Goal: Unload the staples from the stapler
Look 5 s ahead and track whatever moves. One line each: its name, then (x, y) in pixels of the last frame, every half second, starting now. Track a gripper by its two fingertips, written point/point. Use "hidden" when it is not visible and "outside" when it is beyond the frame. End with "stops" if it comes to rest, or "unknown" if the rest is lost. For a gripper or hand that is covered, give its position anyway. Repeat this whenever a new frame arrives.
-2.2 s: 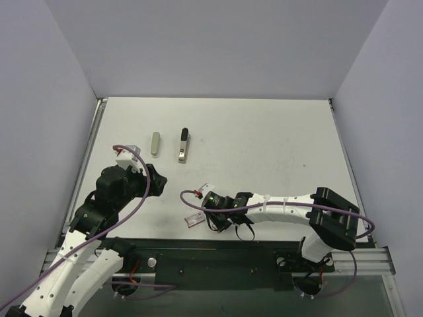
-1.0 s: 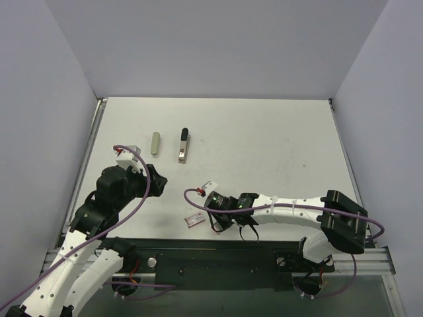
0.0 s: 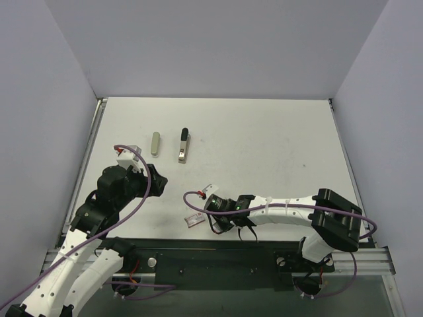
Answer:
robot's right gripper: (224, 223)/(224, 223) (223, 223)/(223, 223) (223, 223)/(223, 223) (223, 224)/(224, 223) (223, 224)/(224, 223) (218, 220)/(219, 218) (216, 202)/(221, 199) (207, 198)/(215, 193) (207, 196)/(214, 192) (209, 193)/(211, 192) (212, 194)/(213, 193)

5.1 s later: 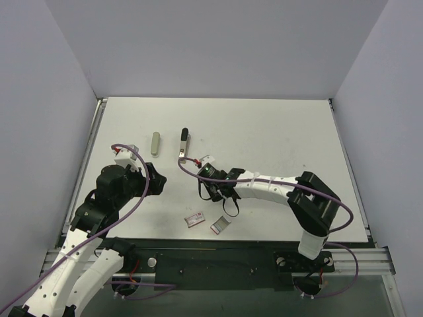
robot's left gripper: (145, 179)/(166, 178) (146, 179)/(166, 178) (146, 179)/(166, 178) (146, 179)/(166, 178) (146, 179)/(166, 178) (147, 179)/(167, 179) (173, 196)/(173, 196) (175, 211)/(175, 211) (179, 218)/(179, 218) (183, 222)/(183, 222) (188, 219)/(188, 219)
robot's right gripper: (215, 195)/(216, 195) (219, 211)/(220, 210) (220, 220)/(220, 219) (220, 221)/(220, 220) (220, 223)/(221, 221) (217, 220)/(220, 218) (227, 237)/(230, 234) (226, 237)/(226, 237) (219, 236)/(219, 236) (214, 231)/(214, 231) (216, 222)/(216, 222)

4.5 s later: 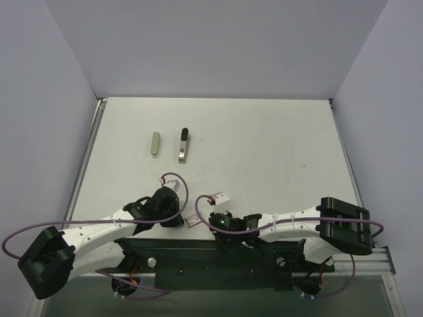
red and white staple box sleeve: (195, 220) (199, 219) (203, 217) stops
robot's left gripper: (183, 222)/(183, 222) (188, 219)/(188, 219) (193, 215)/(193, 215) stops
robot's right gripper: (214, 231)/(214, 231) (216, 222)/(216, 222) (219, 221)/(219, 221) (228, 214)/(233, 213) (239, 214)/(243, 214) (235, 214)/(239, 214) (233, 215)/(237, 215) (231, 215)/(234, 215) stops

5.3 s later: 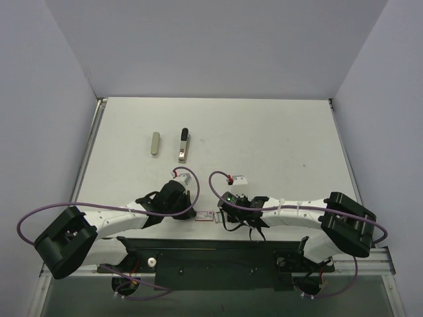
small cardboard tray of staples: (217, 217) (211, 216) (208, 214) hidden hidden hidden hidden hidden hidden hidden hidden
robot's right gripper: (231, 214)/(231, 214) (230, 212)/(230, 212) (228, 209)/(228, 209) (224, 208)/(224, 208) (221, 208)/(223, 208) (222, 205)/(225, 205) (222, 208)/(227, 208) (226, 206)/(228, 206) (228, 204)/(228, 204) (228, 206)/(228, 206) (225, 206)/(225, 206)

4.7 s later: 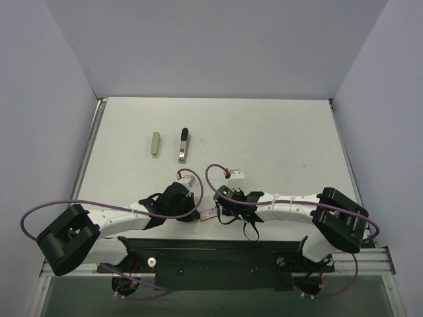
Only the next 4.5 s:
robot's left gripper: (199, 217)/(199, 217) (199, 217)/(199, 217) (199, 217)/(199, 217) (200, 217)/(200, 217) (200, 217)/(200, 217) (187, 216)/(192, 217) (176, 197)/(195, 199) (170, 184)/(191, 185) (165, 173)/(188, 174) (164, 170)/(187, 171)
robot's right gripper: (227, 206)/(227, 206) (225, 207)/(225, 207) (222, 208)/(222, 208) (217, 208)/(217, 208) (217, 208)/(217, 208) (228, 203)/(236, 203) (244, 193)/(266, 194) (255, 183)/(280, 185) (265, 175)/(292, 177) (264, 168)/(292, 170)

